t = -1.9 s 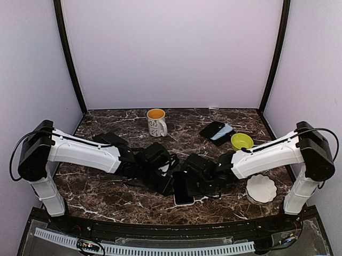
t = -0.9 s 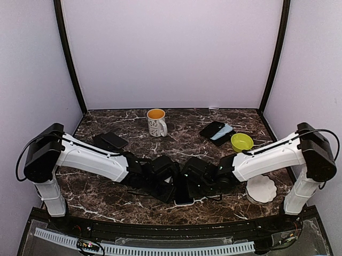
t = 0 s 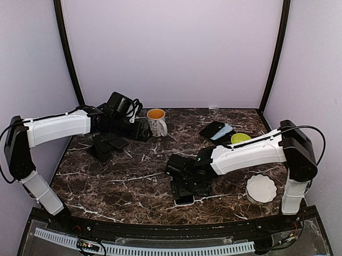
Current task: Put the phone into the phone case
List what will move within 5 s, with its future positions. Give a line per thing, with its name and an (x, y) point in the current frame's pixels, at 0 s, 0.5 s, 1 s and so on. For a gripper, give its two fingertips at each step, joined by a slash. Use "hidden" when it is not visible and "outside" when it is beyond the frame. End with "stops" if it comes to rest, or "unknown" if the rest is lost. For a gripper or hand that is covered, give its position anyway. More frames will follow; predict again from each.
phone in pale pink case: (183, 188) (183, 188) (182, 188) (178, 181) (165, 149) (160, 141) (159, 140) (161, 143) (159, 152) (159, 156) (159, 157)
robot's left gripper: (134, 133)/(153, 136) (134, 134)/(152, 136) (134, 134)/(153, 137) (135, 135)/(153, 138) (143, 125)/(153, 129) (150, 125)/(159, 127) (157, 127)/(159, 127) (159, 131)/(160, 132) (152, 139)/(151, 143) (153, 143)/(151, 148) (152, 142)/(151, 144)
robot's right gripper: (176, 193)/(199, 189) (170, 190)/(193, 186) (173, 195)/(191, 191) (172, 191)/(189, 187) (160, 155)/(181, 150) (154, 150)/(174, 143) (154, 149)/(174, 140) (154, 151)/(179, 138) (168, 144)/(176, 128) (162, 146)/(163, 144) (163, 148)/(163, 146)

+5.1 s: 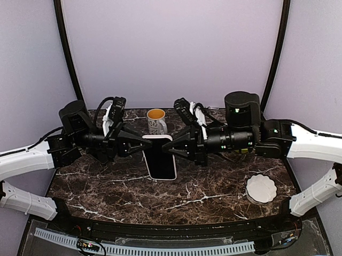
phone in pale pink case: (160, 157) (160, 149) (160, 149) (160, 141) (159, 133) (160, 130) (161, 132) (177, 139) (187, 158) (190, 173) (192, 176)
robot's left gripper: (152, 141)/(151, 144) (151, 132)/(150, 135) (152, 130)/(149, 141) (158, 149)/(157, 151) (156, 143)/(156, 146) (157, 142)/(156, 145) (157, 145)/(157, 147) (158, 129)/(159, 148) (150, 127)/(163, 141) stops
robot's right gripper: (163, 147)/(164, 145) (164, 152)/(166, 146) (165, 150)/(166, 148) (166, 139)/(167, 137) (166, 151)/(169, 143) (167, 153)/(169, 147) (167, 133)/(167, 131) (176, 134)/(177, 132) (191, 161)/(193, 162) (194, 171)/(195, 171) (197, 174)/(201, 177)

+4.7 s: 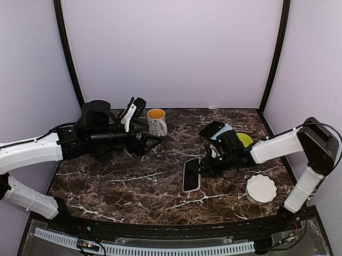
phone in pale pink case: (192, 175) (192, 176) (193, 177) (193, 177) (193, 177) (193, 177) (193, 177) (193, 177) (193, 177) (193, 177) (201, 177)
black phone case: (212, 130) (212, 130) (212, 130) hidden (212, 130) (212, 130) (213, 129) (208, 126) (178, 156) (172, 177) (181, 181)
robot's left gripper: (148, 127)/(161, 140) (148, 127)/(161, 140) (143, 127)/(159, 137) (118, 141)/(137, 139) (118, 141)/(138, 139) (119, 140)/(138, 140) (118, 138)/(137, 140) (115, 132)/(134, 134) stops
robot's right gripper: (194, 171)/(197, 172) (197, 174)/(202, 176) (193, 165)/(210, 167) (194, 148)/(215, 142) (221, 115)/(233, 117) (218, 123)/(227, 124) (223, 127)/(224, 127) (221, 119)/(221, 119) (181, 142)/(182, 142) (179, 167)/(179, 167) (185, 170)/(185, 170)

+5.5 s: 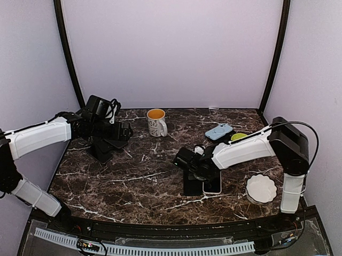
black phone case: (193, 180) (184, 179) (180, 179) stops
robot's left gripper: (113, 132)/(132, 133) (113, 132)/(132, 133) (113, 132)/(132, 133) (111, 135)/(129, 132) (111, 146)/(120, 137) (115, 153)/(123, 143) (117, 148)/(124, 138) (120, 145)/(123, 139) (121, 145)/(123, 142) (114, 141)/(119, 136) (107, 125)/(121, 119)
robot's right gripper: (201, 169)/(201, 169) (190, 168)/(190, 168) (184, 170)/(192, 170) (180, 152)/(194, 151) (186, 147)/(199, 145) (189, 143)/(202, 141) (192, 136)/(205, 134) (194, 135)/(207, 133) stops

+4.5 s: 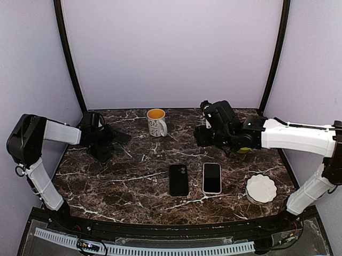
bare black phone: (118, 137) (118, 137) (118, 137) (125, 141) (132, 156) (136, 176) (137, 181) (137, 181) (138, 180) (141, 174) (144, 172)
robot's left gripper: (114, 139)/(119, 134) (107, 126)/(121, 120) (109, 128)/(120, 127) (114, 133)/(125, 134) (122, 146)/(133, 148) (127, 163)/(141, 169) (113, 168)/(130, 169) (121, 153)/(132, 154) (133, 163)/(138, 163) (127, 170)/(132, 171) (120, 161)/(137, 169)
robot's right gripper: (195, 133)/(208, 131) (195, 134)/(209, 131) (195, 134)/(209, 131) (197, 134)/(210, 131) (200, 134)/(214, 131) (202, 133)/(216, 131) (181, 145)/(197, 139) (144, 190)/(146, 187) (137, 197)/(137, 197) (151, 180)/(151, 180) (155, 171)/(158, 168)

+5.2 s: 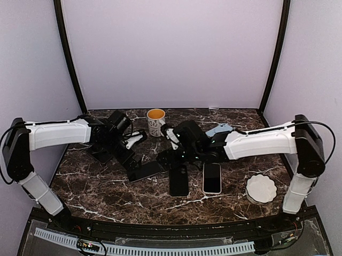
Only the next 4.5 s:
bare black phone: (145, 171) (144, 171) (144, 170) (145, 171) (144, 168) (143, 165) (141, 162) (144, 158) (161, 144) (174, 145)
robot's left gripper: (127, 155)/(140, 168) (135, 164)/(141, 180) (138, 165)/(145, 180) (139, 168)/(146, 180) (137, 167)/(145, 179) (134, 161)/(145, 172) (135, 158)/(147, 169) (135, 157)/(148, 167) (146, 148)/(154, 163) (161, 152)/(161, 163)
robot's right gripper: (158, 159)/(175, 149) (180, 151)/(200, 142) (183, 154)/(202, 145) (184, 153)/(204, 144) (185, 150)/(205, 142) (158, 151)/(175, 148) (144, 157)/(153, 157) (147, 155)/(148, 155) (169, 137)/(169, 136) (180, 137)/(180, 136)

